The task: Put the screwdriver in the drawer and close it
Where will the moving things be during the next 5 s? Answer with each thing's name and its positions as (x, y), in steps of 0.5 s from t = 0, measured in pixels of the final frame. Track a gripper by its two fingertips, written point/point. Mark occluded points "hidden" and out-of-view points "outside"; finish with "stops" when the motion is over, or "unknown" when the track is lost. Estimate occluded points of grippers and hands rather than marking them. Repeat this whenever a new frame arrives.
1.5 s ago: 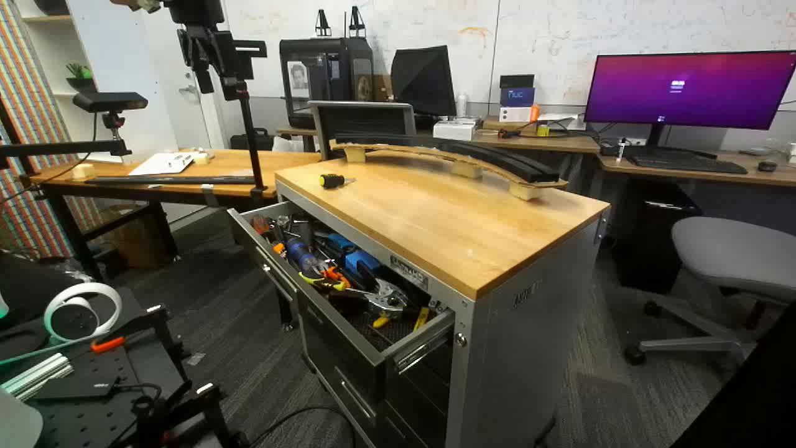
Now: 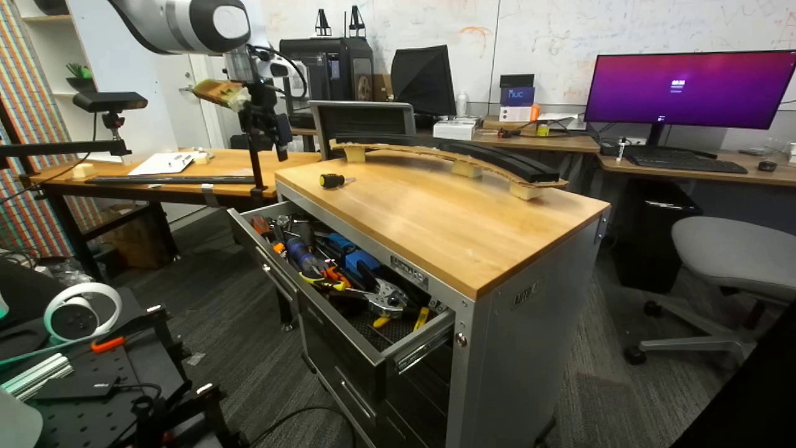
stubby black and yellow screwdriver: (335, 180) (339, 179) (342, 178) (341, 178) (333, 178) (297, 185) (259, 197) (269, 221) (269, 221) (269, 221) (276, 219)
gripper: (284, 160)/(260, 152) (336, 176)/(315, 171) (356, 165)/(335, 163) (352, 179)/(339, 178) (354, 181)/(347, 180) (290, 179)/(281, 176) (270, 177)/(256, 173) (261, 198)/(238, 191) (222, 233)/(205, 227) (207, 256)/(199, 249) (239, 240)/(239, 240)

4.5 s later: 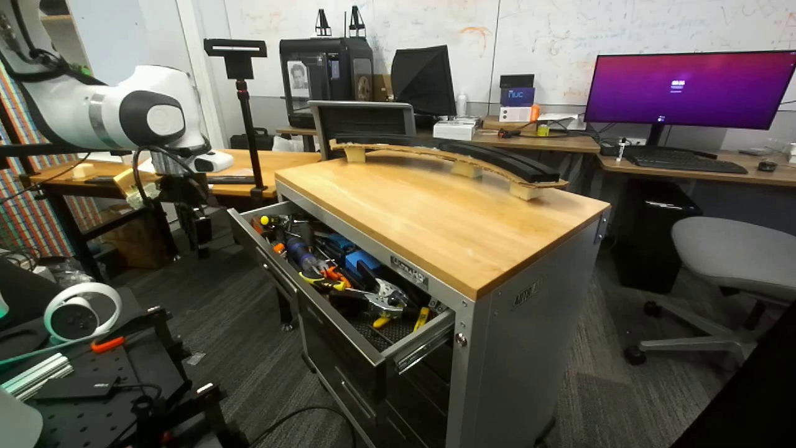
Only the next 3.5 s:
stubby black and yellow screwdriver: (269, 221) (276, 220) (284, 217) (296, 213) hidden hidden hidden hidden
black tool drawer with silver trim: (333, 281) (340, 279) (347, 277) (353, 274) (360, 270) stops
gripper: (205, 257)/(197, 250) (236, 241)/(236, 240) (250, 231)/(248, 230) (258, 225)/(257, 225) (277, 225)/(276, 225) (293, 226)/(292, 225) (289, 247)/(279, 242) (269, 241)/(248, 233)

